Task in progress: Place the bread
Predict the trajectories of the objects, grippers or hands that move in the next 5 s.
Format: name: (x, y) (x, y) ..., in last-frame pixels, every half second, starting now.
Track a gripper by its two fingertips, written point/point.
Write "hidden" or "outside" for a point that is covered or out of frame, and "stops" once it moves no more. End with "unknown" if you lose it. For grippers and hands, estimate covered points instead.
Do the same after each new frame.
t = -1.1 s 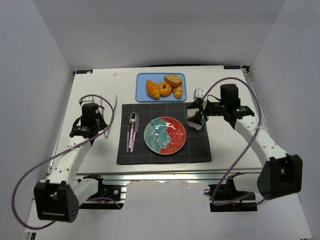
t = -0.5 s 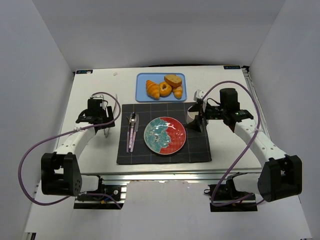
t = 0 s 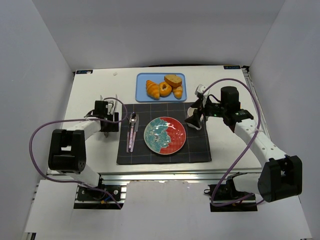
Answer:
metal tongs: (108, 115) (110, 113) (118, 100) (145, 97) (156, 93) (161, 96) (162, 96) (162, 96) (160, 95) (160, 91) (156, 91)
ring-shaped bagel: (165, 89) (165, 89) (165, 89) (165, 89) (165, 89) (166, 89) hidden hidden hidden hidden (163, 83)
robot's left gripper: (103, 129)/(116, 130) (105, 121)/(114, 121) (110, 118)/(112, 117) (148, 107)/(150, 106) (155, 105)/(160, 106) (155, 105)/(160, 108) (155, 100)/(160, 104) (156, 100)/(161, 104) (155, 100)/(158, 103) (156, 95)/(159, 97) (150, 94)/(153, 96)
robot's right gripper: (185, 120)/(191, 106) (185, 119)/(192, 105) (186, 118)/(193, 104) (192, 113)/(200, 100) (195, 110)/(204, 99) stops

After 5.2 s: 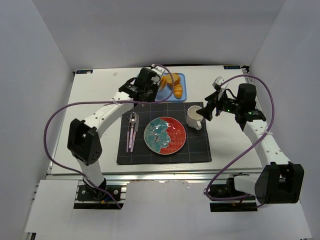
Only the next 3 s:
metal tongs: (154, 91) (157, 112) (157, 125) (155, 134) (135, 120) (104, 118) (101, 121)
ring-shaped bagel: (163, 83) (170, 102) (170, 117) (170, 130) stops
robot's left gripper: (150, 96)/(154, 97) (150, 119)/(153, 120) (150, 141)/(155, 144) (149, 140)/(155, 143) (116, 115)/(119, 115) (100, 125)/(106, 125) (96, 124)/(107, 122)
robot's right gripper: (196, 111)/(205, 99) (196, 113)/(204, 100) (196, 114)/(203, 102) (196, 115)/(203, 102) (195, 118)/(200, 104) (195, 119)/(200, 105) (199, 106)/(209, 97)

